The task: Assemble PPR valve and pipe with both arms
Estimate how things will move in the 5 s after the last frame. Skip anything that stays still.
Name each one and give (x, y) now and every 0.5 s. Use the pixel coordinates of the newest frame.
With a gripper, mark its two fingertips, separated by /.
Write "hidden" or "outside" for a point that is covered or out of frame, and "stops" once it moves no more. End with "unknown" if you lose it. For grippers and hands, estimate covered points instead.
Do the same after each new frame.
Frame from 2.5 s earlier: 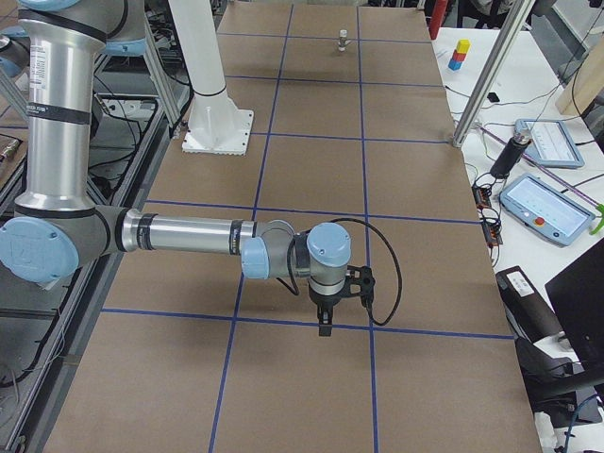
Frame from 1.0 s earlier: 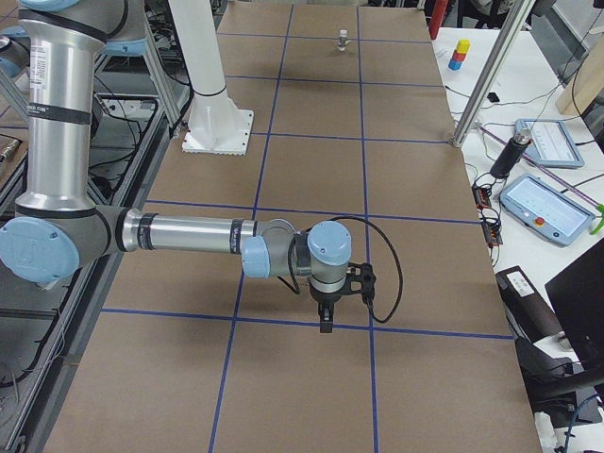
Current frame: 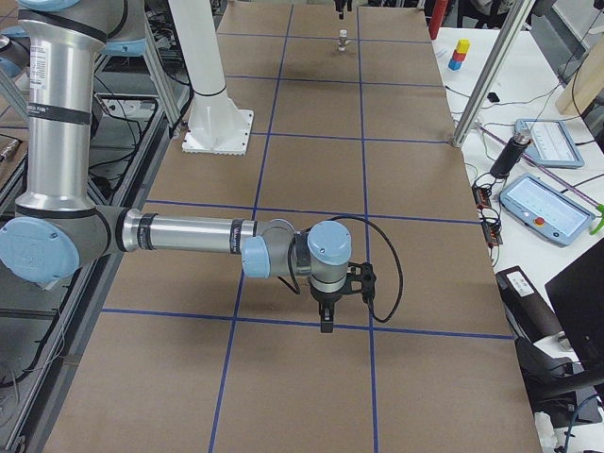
white PPR valve: (343, 40) (343, 40) (343, 40) (343, 40) (343, 40) (344, 40) (345, 40) (347, 40) (348, 42) (353, 62) (350, 84)
robot's left gripper: (345, 17)/(337, 24) (344, 28)/(336, 34) (342, 33)/(335, 40) (341, 35)/(334, 42) (342, 36)/(335, 43) (343, 37)/(335, 43) (343, 37)/(336, 43) (342, 39)/(338, 43) (347, 39)/(344, 43) (351, 58)/(349, 62) (350, 84)/(350, 89)

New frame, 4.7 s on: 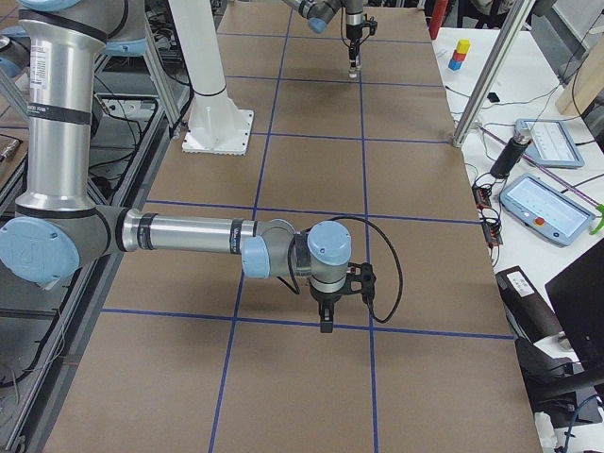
white PPR valve: (354, 68) (348, 91) (343, 110) (342, 119) (341, 128) stops
robot's left gripper: (352, 66)/(351, 70) (347, 92)/(347, 97) (341, 111)/(341, 117) (340, 124)/(340, 131) (340, 125)/(340, 131) (340, 123)/(340, 133) (342, 115)/(341, 128) (341, 74)/(337, 87) (349, 22)/(341, 34) outside outside
robot's right gripper: (325, 293)/(326, 326) (326, 293)/(326, 325) (326, 292)/(327, 325) (326, 293)/(327, 325) (326, 293)/(327, 326) (326, 293)/(327, 325) (326, 293)/(327, 325) (331, 286)/(334, 318) (340, 258)/(348, 287) (335, 230)/(346, 259) (323, 238)/(335, 265)

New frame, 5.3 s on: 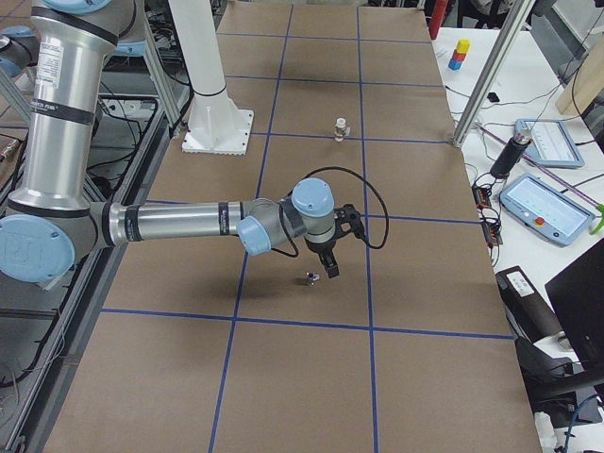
small metal pipe fitting: (312, 278) (312, 278) (312, 278) (314, 275) (317, 269) (320, 264) (338, 232) (348, 197) (344, 166) (340, 135) (338, 115)
robot's right gripper: (316, 254)/(327, 280) (313, 261)/(323, 286) (310, 263)/(318, 286) (308, 266)/(315, 283) (308, 273)/(311, 281) (314, 263)/(318, 270) (335, 236)/(339, 243) (351, 182)/(353, 189) (348, 147)/(347, 153) (340, 123)/(337, 128) (338, 112)/(335, 116)

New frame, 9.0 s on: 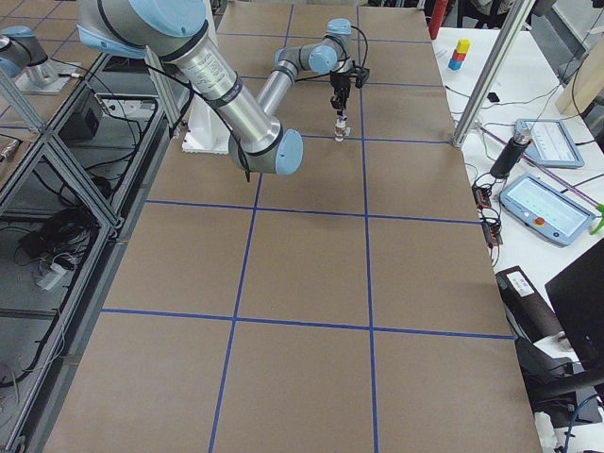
robot's right gripper: (342, 112)/(340, 115) (341, 112)/(339, 116) (341, 114)/(339, 118) (343, 114)/(339, 120) (346, 104)/(339, 117) (359, 102)/(352, 115) (369, 128)/(368, 144) (371, 174)/(376, 194) (352, 234)/(359, 259) (324, 273)/(328, 301) (316, 283)/(317, 313)

